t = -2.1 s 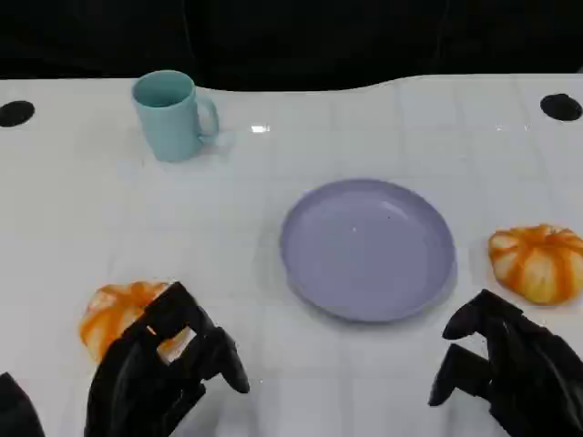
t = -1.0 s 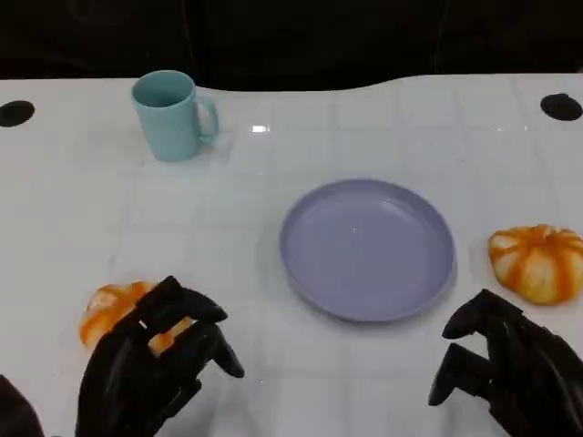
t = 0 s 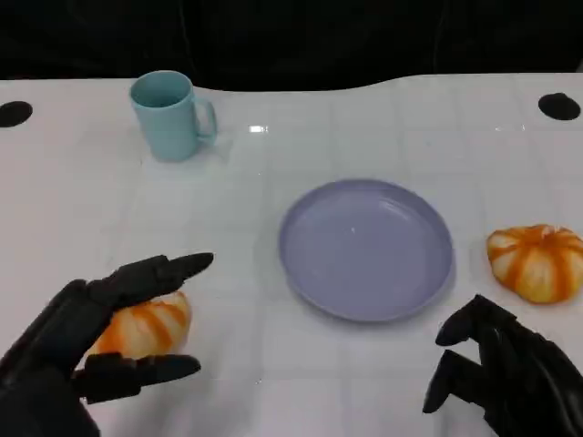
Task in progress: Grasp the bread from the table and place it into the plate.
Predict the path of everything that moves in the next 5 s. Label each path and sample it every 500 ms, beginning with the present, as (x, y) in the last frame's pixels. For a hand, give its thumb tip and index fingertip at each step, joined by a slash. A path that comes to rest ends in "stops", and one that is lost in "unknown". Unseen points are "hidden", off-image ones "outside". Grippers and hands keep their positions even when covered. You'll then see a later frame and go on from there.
orange-striped bread bun: (136, 323) (136, 323) (136, 323) (137, 323) (142, 321) (145, 317) (152, 294) (180, 257) (220, 233) (261, 208) (307, 208)
left robot hand: (197, 365)/(210, 259) (154, 371)/(179, 252) (146, 361)/(175, 258) (143, 355)/(172, 276) (148, 343)/(170, 278) (156, 332)/(168, 281) (171, 311)/(170, 265) (198, 279)/(195, 228) (236, 256)/(235, 202) (273, 234)/(276, 176) (317, 234)/(326, 176)

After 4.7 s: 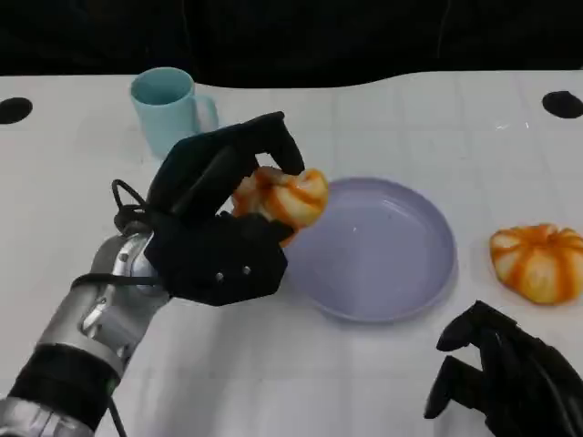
orange-striped bread bun: (278, 205) (326, 209) (348, 213) (362, 218) (372, 234) (383, 252) stops
left robot hand: (291, 230)/(296, 171) (335, 236)/(345, 178) (356, 238)/(367, 184) (371, 242)/(388, 183) (372, 246)/(396, 178) (366, 242)/(387, 172) (358, 233)/(376, 160) (329, 237)/(345, 183) (287, 250)/(300, 230) (253, 275)/(262, 278) (235, 317)/(240, 324)

